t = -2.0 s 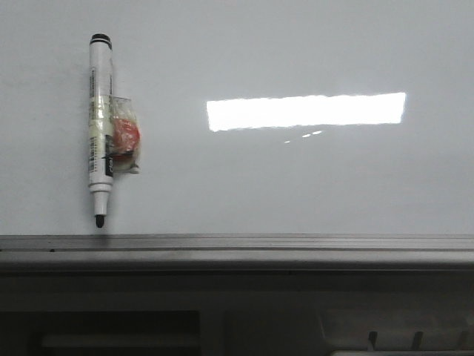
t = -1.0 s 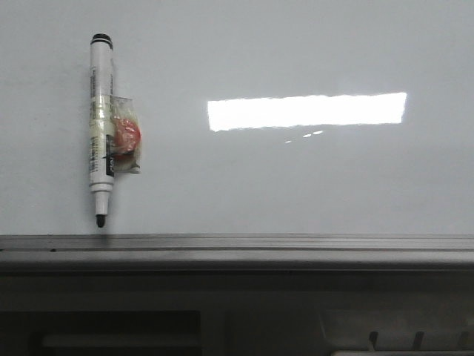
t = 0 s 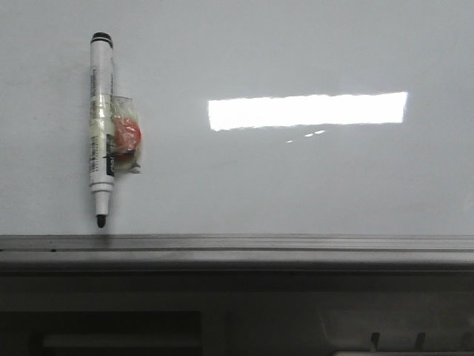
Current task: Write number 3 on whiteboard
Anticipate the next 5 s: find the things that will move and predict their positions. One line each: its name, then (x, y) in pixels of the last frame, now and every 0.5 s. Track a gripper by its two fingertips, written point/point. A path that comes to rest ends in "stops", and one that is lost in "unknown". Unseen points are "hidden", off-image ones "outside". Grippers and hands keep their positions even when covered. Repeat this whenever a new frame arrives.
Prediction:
white marker with taped red magnet: (104, 129) (104, 129) (104, 129) (116, 104) (119, 12) (87, 0) (67, 0) (69, 0) (76, 0) (154, 0) (260, 0)
left gripper: outside outside (105, 117)/(59, 145) (125, 143)/(96, 153) (121, 52)/(102, 53) (72, 59)/(56, 57) (45, 74)/(30, 70) (47, 72)/(32, 68) (52, 53)/(37, 51) outside outside

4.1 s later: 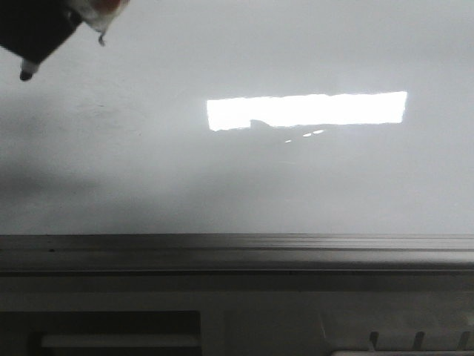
white marker with taped red magnet: (78, 0) (184, 0) (269, 1) (277, 17) (284, 32) (281, 91) hidden hidden hidden hidden hidden
right gripper: outside outside outside outside (267, 21)/(285, 19) (258, 80)/(278, 76) outside outside outside outside outside

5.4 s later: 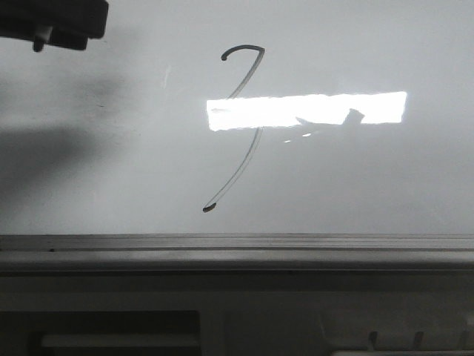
white marker with taped red magnet: (63, 0) (130, 49) (141, 58) (148, 70) (150, 76) (144, 74) (136, 65) stops
left gripper: (104, 22)/(84, 39) (148, 115)/(129, 126) (160, 122)/(141, 132) (169, 126)/(147, 136) (174, 108)/(135, 123) (139, 36)/(76, 62) outside outside outside outside outside

